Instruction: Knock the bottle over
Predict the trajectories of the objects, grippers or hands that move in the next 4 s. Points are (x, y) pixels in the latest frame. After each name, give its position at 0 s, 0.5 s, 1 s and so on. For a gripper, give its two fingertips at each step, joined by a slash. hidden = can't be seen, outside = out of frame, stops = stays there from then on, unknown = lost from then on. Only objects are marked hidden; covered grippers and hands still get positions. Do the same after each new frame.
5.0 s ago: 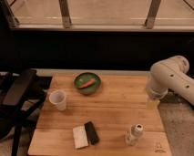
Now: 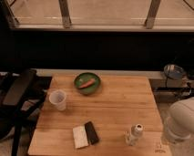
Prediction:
clear plastic bottle with white cap: (134, 135) (134, 135) (134, 135) (134, 135) (134, 135) (134, 135) (132, 136) (126, 135) (118, 133)
robot's right gripper: (165, 143)/(164, 140) (158, 139)/(157, 136) (150, 135)/(149, 132) (150, 134)/(149, 132) (159, 139)/(159, 136) (153, 145)/(151, 142) (146, 141)/(145, 139) (141, 140)/(140, 138) (131, 140)/(130, 138)

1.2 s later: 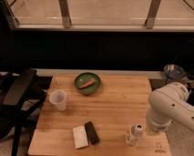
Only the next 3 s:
clear plastic bottle with white cap: (134, 135) (134, 135) (134, 135) (134, 135) (131, 136) (123, 134) (118, 133)
robot's right gripper: (149, 135)/(148, 132) (153, 134)/(152, 131) (158, 143)/(157, 140) (152, 142)/(151, 141) (142, 140)/(141, 139) (137, 140)/(136, 138) (129, 139)/(128, 138)

